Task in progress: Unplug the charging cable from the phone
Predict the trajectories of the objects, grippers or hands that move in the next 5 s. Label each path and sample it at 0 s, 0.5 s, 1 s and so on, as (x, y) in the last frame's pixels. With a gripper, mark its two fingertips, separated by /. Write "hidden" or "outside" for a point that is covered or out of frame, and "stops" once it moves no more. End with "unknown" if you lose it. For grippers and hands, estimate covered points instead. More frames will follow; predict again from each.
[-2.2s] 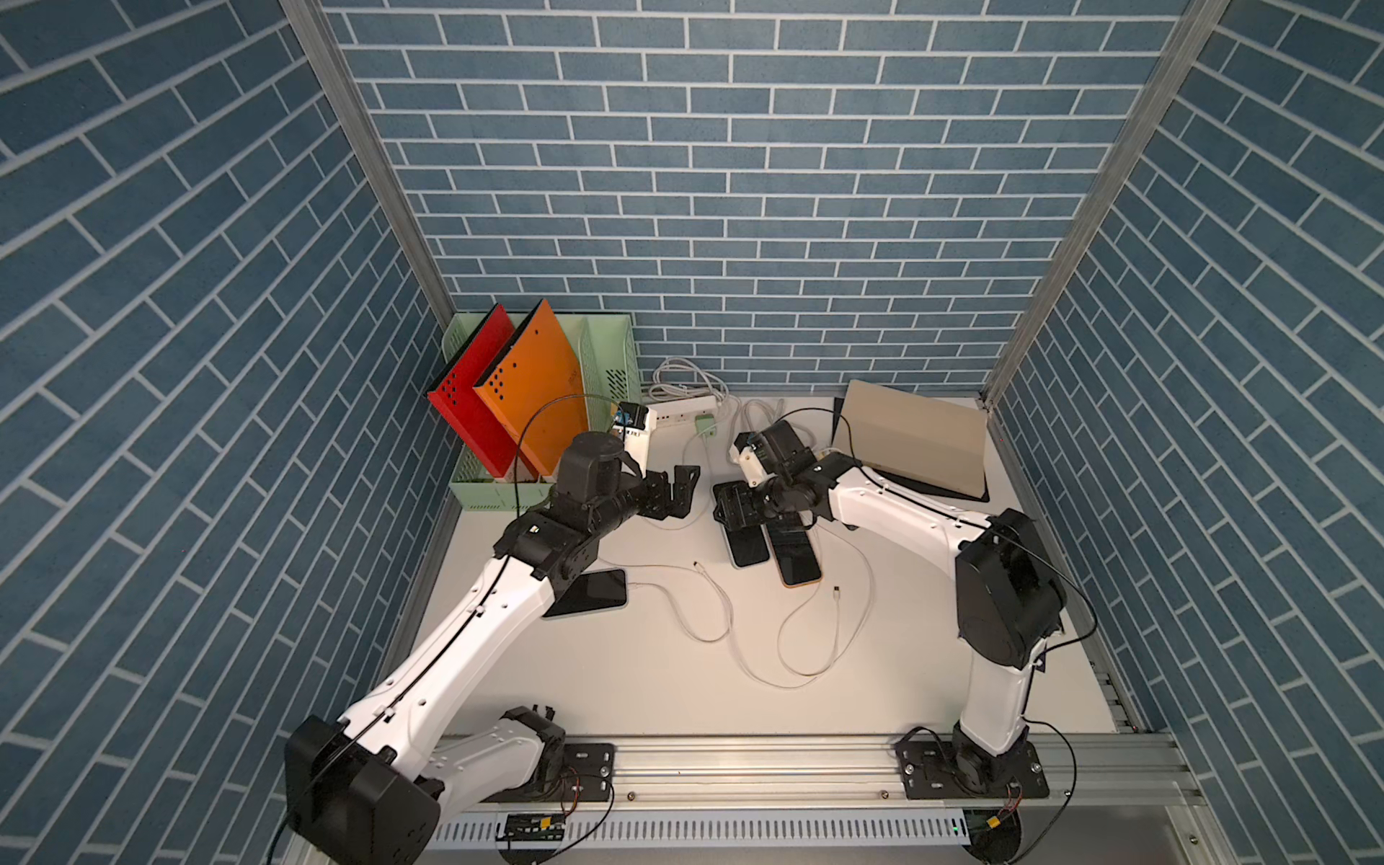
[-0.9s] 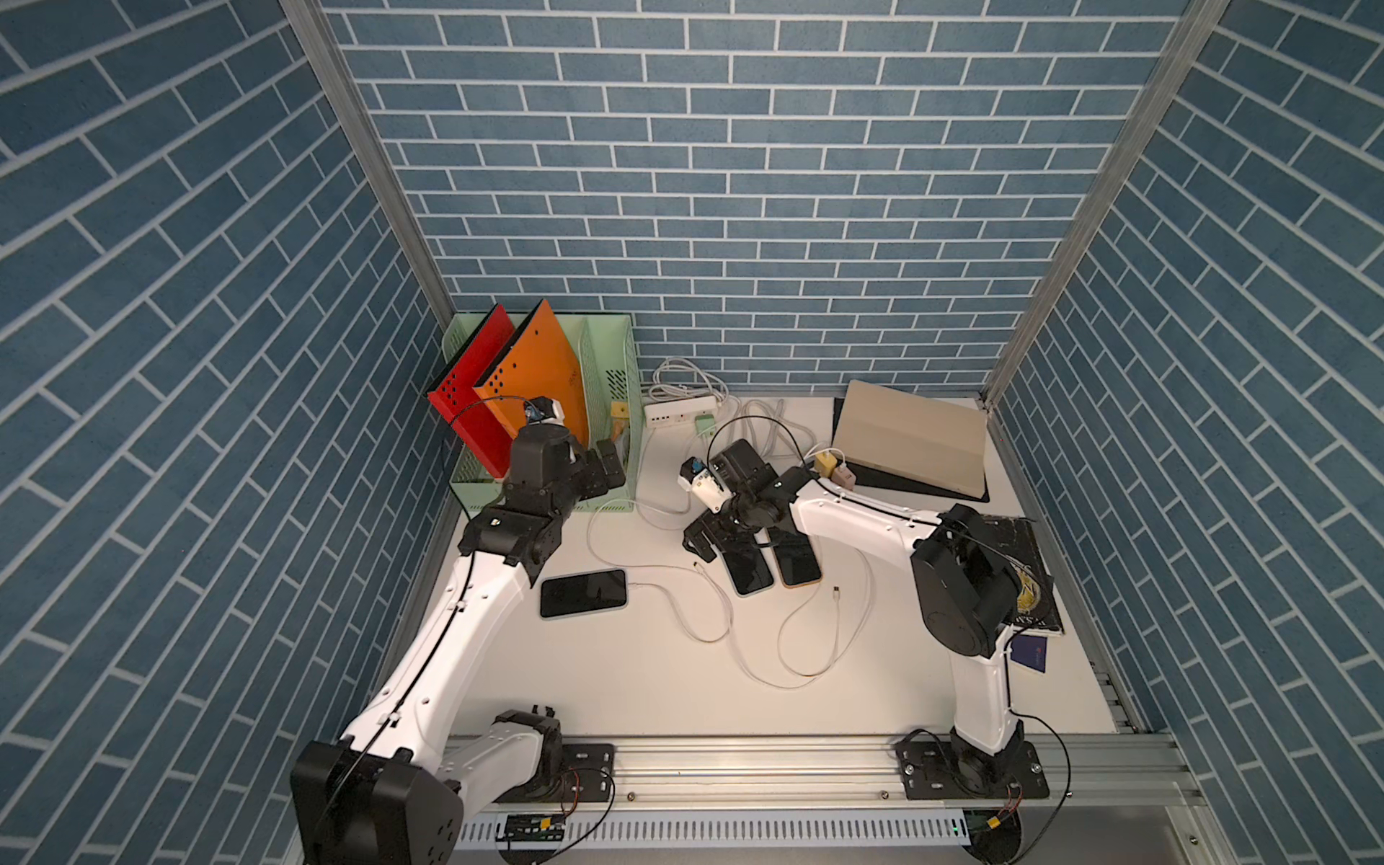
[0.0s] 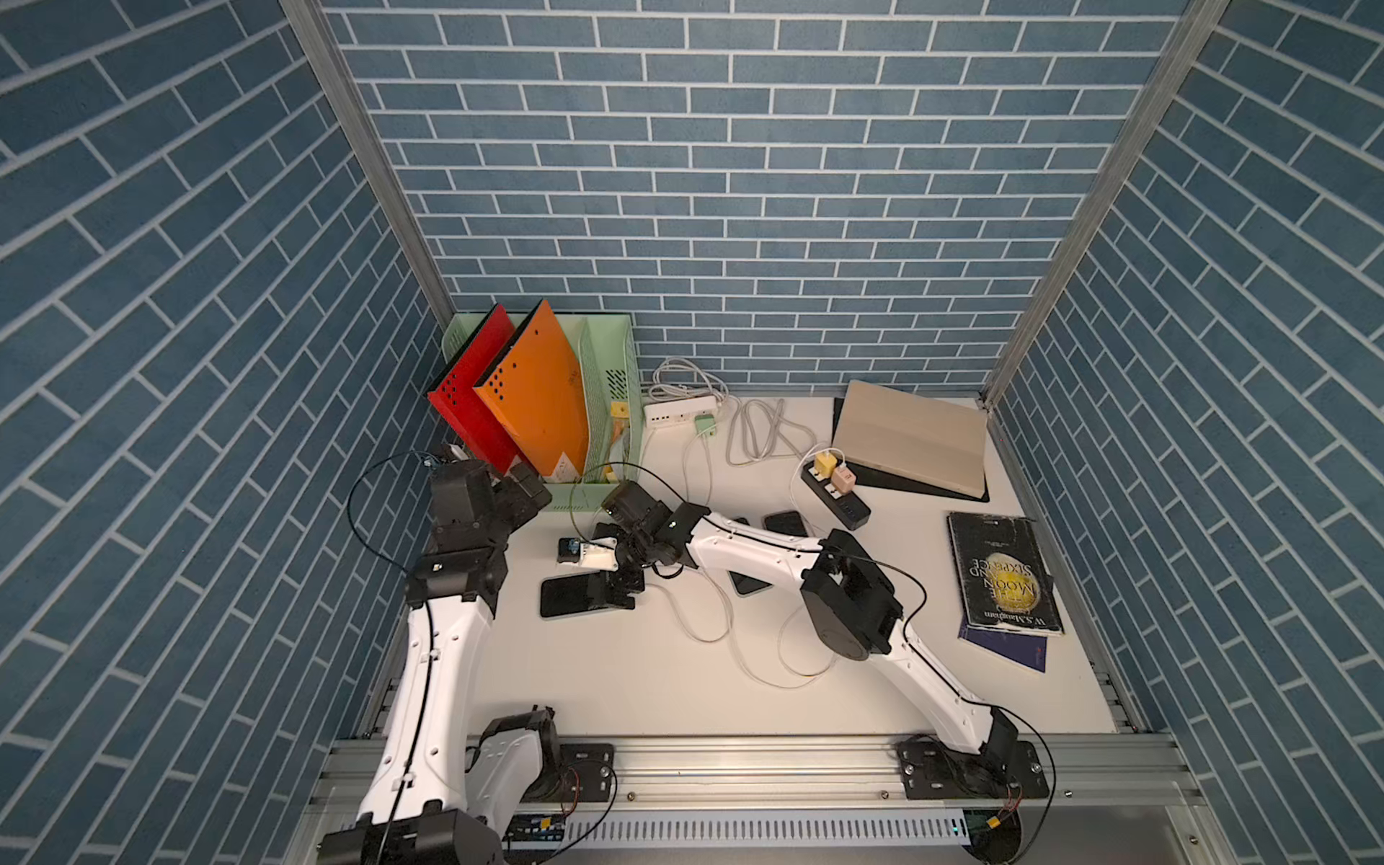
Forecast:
black phone with pale case: (584, 593) (584, 596) (584, 599) (610, 570) (638, 539) (661, 515) (685, 492) (686, 494) (681, 509) stops
robot's left gripper: (479, 510)/(531, 473) (479, 517)/(529, 480) (481, 521)/(530, 483) (486, 515)/(534, 477) (523, 471)/(565, 444) (605, 467)/(632, 450) (646, 477)/(667, 465) (668, 471)/(689, 468) (679, 475)/(696, 477) (680, 480)/(696, 480) (675, 469)/(694, 470)
robot's right gripper: (590, 609)/(588, 556) (586, 624)/(582, 573) (586, 622)/(585, 581) (600, 618)/(606, 578) (644, 537)/(666, 523) (680, 505)/(688, 511) (688, 490)/(689, 495) (689, 493)/(685, 493) (680, 505)/(675, 503) (680, 511)/(675, 506) (694, 557)/(694, 536)

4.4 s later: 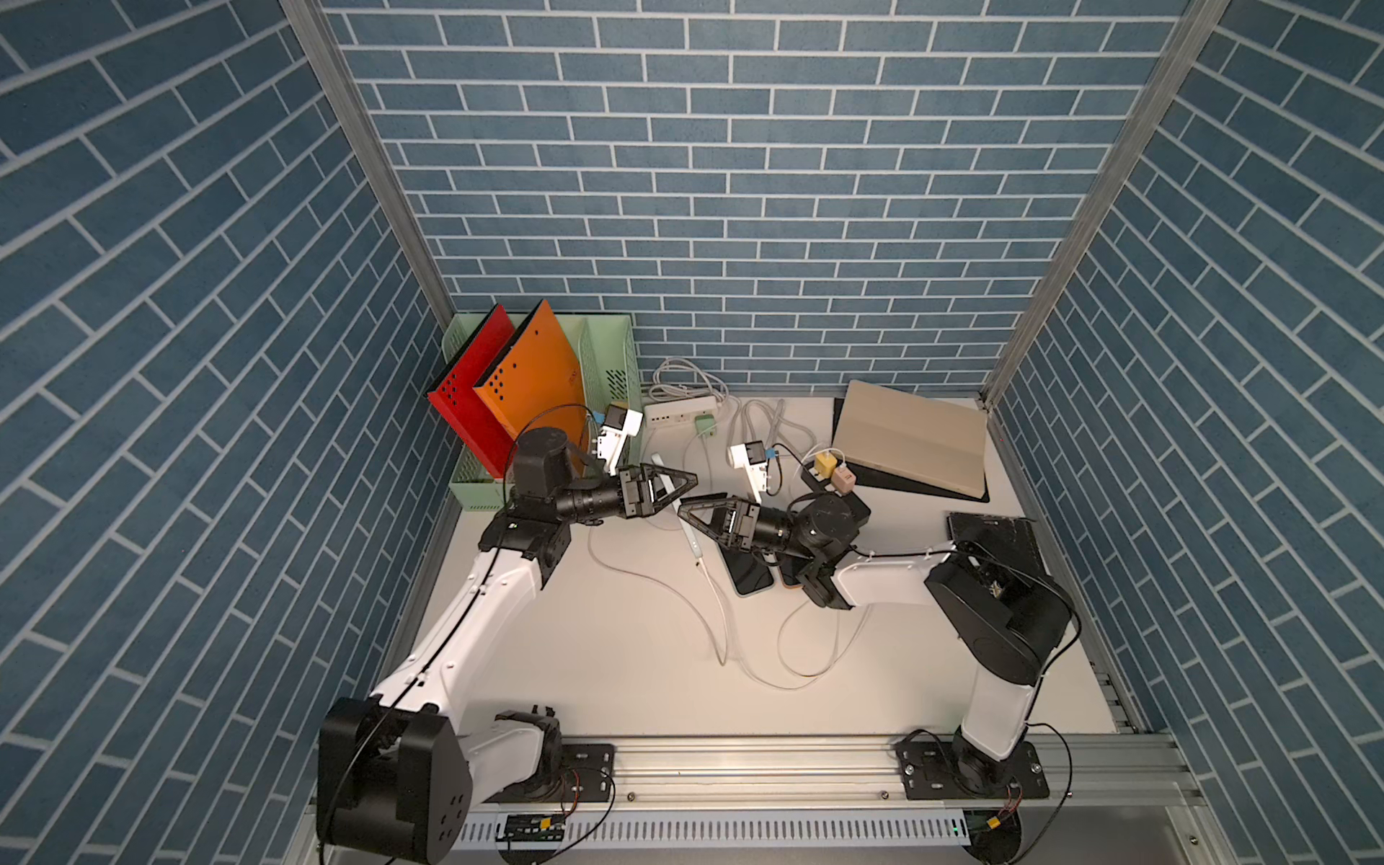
robot's left gripper: (681, 479)/(695, 479) (677, 474)/(695, 474) (673, 463)/(692, 463) (673, 463)/(692, 463) (672, 462)/(692, 463) (672, 463)/(692, 463) (675, 463)/(693, 468) (673, 466)/(692, 472) (673, 469)/(692, 476) (645, 456)/(682, 465) (558, 442)/(615, 431)
robot's right gripper: (680, 509)/(674, 505) (692, 546)/(688, 529) (696, 571)/(701, 548) (699, 565)/(700, 563) (703, 585)/(705, 580) (701, 556)/(705, 528) (688, 544)/(684, 518) (680, 537)/(671, 513) (679, 530)/(670, 513) (680, 531)/(671, 515) (670, 549)/(686, 538)

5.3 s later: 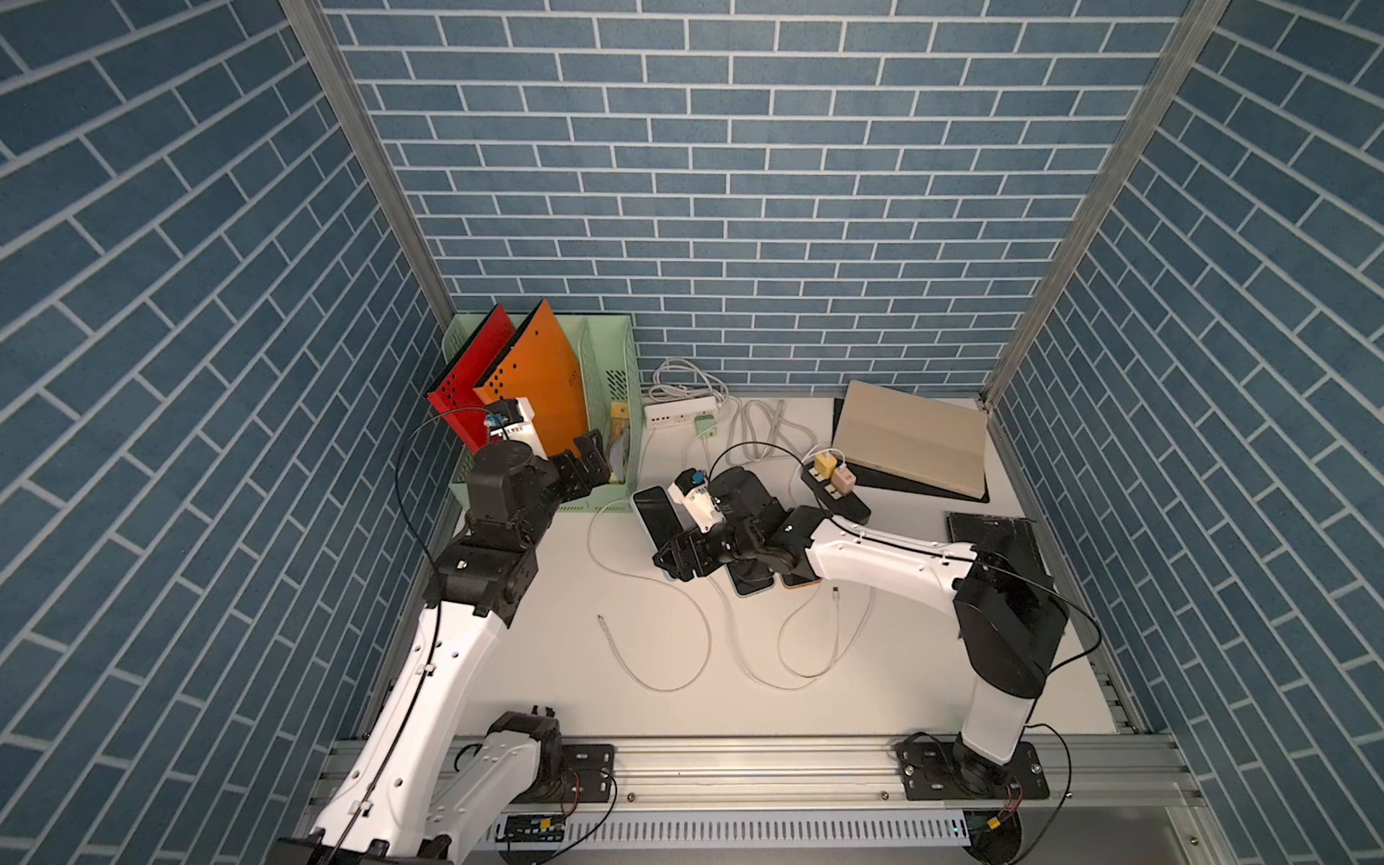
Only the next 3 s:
black phone with pale case: (664, 525) (661, 552) (666, 580) stops
robot's left gripper: (541, 451)/(599, 434) (534, 458)/(590, 436) (536, 461)/(593, 438) (538, 476)/(595, 457) (547, 501)/(602, 489) (527, 526)/(583, 515) (547, 511)/(603, 513)
robot's right gripper: (656, 559)/(686, 542) (655, 583)/(689, 560) (665, 606)/(696, 579) (662, 587)/(705, 554) (809, 493)/(860, 483) (912, 511)/(966, 516) (919, 509)/(971, 511)

